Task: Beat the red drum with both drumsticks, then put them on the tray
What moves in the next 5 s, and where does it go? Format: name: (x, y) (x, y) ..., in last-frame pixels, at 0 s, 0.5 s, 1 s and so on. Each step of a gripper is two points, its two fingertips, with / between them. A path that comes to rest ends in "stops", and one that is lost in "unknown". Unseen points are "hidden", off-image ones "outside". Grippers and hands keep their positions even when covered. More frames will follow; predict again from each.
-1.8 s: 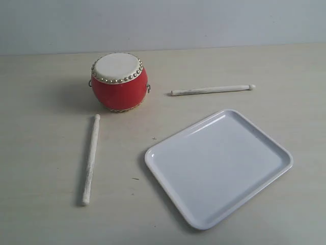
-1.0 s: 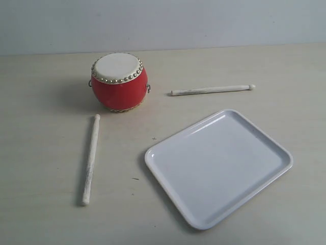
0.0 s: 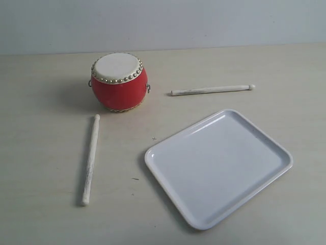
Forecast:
robot's left gripper: outside outside (54, 109)/(54, 109) (75, 145)/(94, 148) (70, 159)/(90, 159) (71, 159)/(91, 159) (72, 167)/(91, 166) (76, 172)/(95, 171) (80, 170)/(99, 169) (81, 179)/(100, 179) (85, 179)/(95, 179)

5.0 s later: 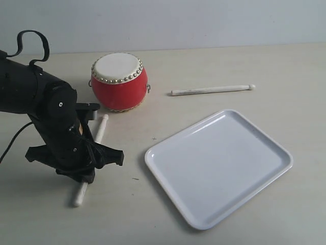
white wooden drumstick: (92, 160) (90, 119) (89, 77) (78, 63) (76, 63) (77, 63) (77, 63) (74, 67) (72, 71) stops
robot's left gripper: (85, 179)/(95, 179) (78, 150)/(88, 152) (66, 83)/(76, 88) (57, 82)/(66, 87) (56, 82)/(65, 87) (57, 82)/(66, 87) (58, 83)/(67, 88) (56, 86)/(65, 91) (53, 90)/(62, 95) stops
robot's right gripper: outside outside outside outside outside outside outside (207, 10)/(215, 36) (206, 36)/(220, 52) (201, 27)/(217, 44) (202, 23)/(217, 40)

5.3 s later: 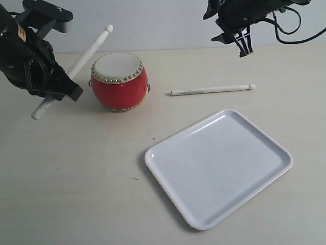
robot's right gripper: (205, 20)/(213, 42) (206, 42)/(213, 63) (210, 57)/(215, 77) (194, 65)/(200, 83) (181, 44)/(185, 63) (181, 56)/(186, 74) (186, 72)/(193, 89) (186, 83)/(193, 99) (186, 82)/(191, 99) (187, 83)/(191, 99) (186, 86)/(189, 98)

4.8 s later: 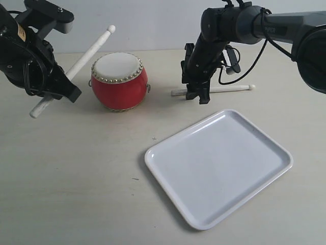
white wooden drumstick: (213, 90) (212, 89) (215, 89) (209, 85) (208, 83) (207, 81) (193, 78) (187, 82) (183, 85) (187, 65) (190, 21)
robot's right gripper: (186, 83)/(190, 100) (187, 89)/(189, 96) (191, 92)/(193, 97) (191, 92)/(196, 97) (191, 92)/(196, 96) (190, 90)/(195, 94) (191, 94)/(197, 95) (196, 97)/(201, 94) (190, 105)/(201, 99) (199, 81)/(205, 78) (204, 35)/(211, 31)

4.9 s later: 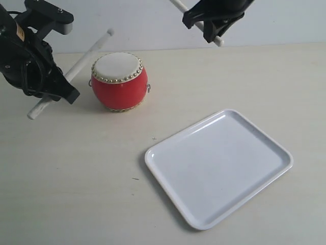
white wooden drumstick: (70, 75) (70, 79) (77, 85) (67, 82) (64, 82) (67, 82) (66, 72) (64, 64) (77, 101) (50, 44) (58, 59)
white wooden drumstick: (190, 13) (190, 52) (167, 77) (161, 73) (156, 60) (153, 43) (153, 47) (162, 63) (176, 19) (156, 89) (158, 58)
robot's left gripper: (52, 92)/(61, 97) (52, 98)/(61, 102) (60, 105)/(69, 108) (34, 83)/(44, 86) (52, 100)/(61, 103) (54, 100)/(62, 103) (43, 84)/(52, 87) (51, 87)/(60, 90) (64, 135)/(72, 137) (38, 69)/(48, 72) (44, 73)/(54, 76)
robot's right gripper: (207, 39)/(214, 36) (211, 78)/(219, 74) (191, 108)/(197, 103) (181, 75)/(187, 70) (182, 104)/(188, 100) (175, 59)/(182, 56) (173, 94)/(179, 91) (174, 88)/(180, 85) (182, 27)/(190, 24) (173, 131)/(179, 128) (169, 102)/(176, 99)

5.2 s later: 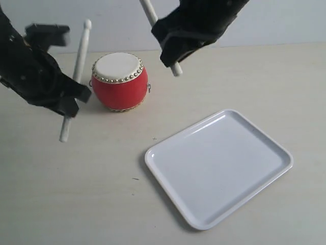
white wooden drumstick: (76, 81) (96, 119) (67, 62) (68, 59) (76, 74) (43, 32) (44, 40) (84, 62) (133, 87) (181, 113) (197, 124)
white wooden drumstick: (159, 28) (162, 6) (154, 109) (155, 85) (155, 50) (155, 113) (162, 49) (192, 30) (227, 21) (262, 12) (268, 10)
robot's left gripper: (68, 112)/(76, 114) (83, 142)/(91, 144) (55, 94)/(64, 96) (70, 116)/(78, 118) (73, 121)/(81, 123) (40, 61)/(50, 64) (39, 65)/(49, 68) (90, 93)/(99, 97) (163, 124)/(168, 130) (173, 133)/(179, 139) (177, 141)/(183, 146)
robot's right gripper: (164, 60)/(171, 58) (164, 34)/(172, 32) (169, 143)/(175, 140) (162, 86)/(169, 84) (164, 52)/(172, 50) (168, 151)/(173, 148) (160, 91)/(167, 88) (256, 71)/(264, 68) (264, 55)/(272, 53) (263, 52)/(270, 49) (261, 51)/(269, 48)

